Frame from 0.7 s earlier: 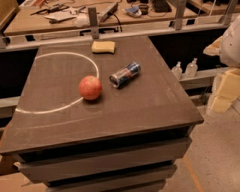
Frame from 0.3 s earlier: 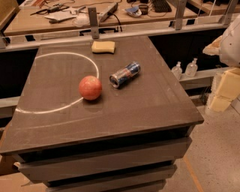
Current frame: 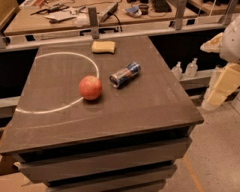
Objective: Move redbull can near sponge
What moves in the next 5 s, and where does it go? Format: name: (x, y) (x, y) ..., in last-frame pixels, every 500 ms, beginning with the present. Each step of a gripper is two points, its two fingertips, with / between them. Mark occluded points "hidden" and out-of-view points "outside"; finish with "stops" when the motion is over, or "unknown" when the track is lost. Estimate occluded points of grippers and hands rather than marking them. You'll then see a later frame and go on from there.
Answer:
Red Bull can: (125, 75) (125, 75) (125, 75) (125, 75) (125, 75) (125, 75) (125, 75) (120, 73) (116, 71) (121, 64) (132, 58)
robot gripper: (201, 48)/(205, 107) (193, 44)/(192, 95) (179, 45)/(173, 87) (177, 45)/(172, 87) (163, 48)/(163, 85) (145, 51)/(152, 83) (133, 50)/(144, 81) (127, 55)/(134, 76) (120, 60)/(125, 72) (126, 54)/(129, 66) (140, 48)/(139, 60)

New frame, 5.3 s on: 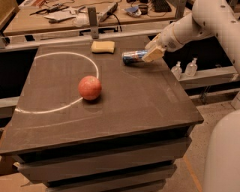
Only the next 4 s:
Red Bull can: (138, 57) (135, 57) (131, 56) (128, 54) (126, 54) stops
robot gripper: (146, 48)/(143, 60) (144, 52)/(139, 63) (141, 51)/(135, 63) (137, 49)/(131, 61) (134, 48)/(129, 60) (135, 45)/(127, 63) (140, 37)/(125, 70) (145, 36)/(127, 68) (156, 32)/(135, 63)

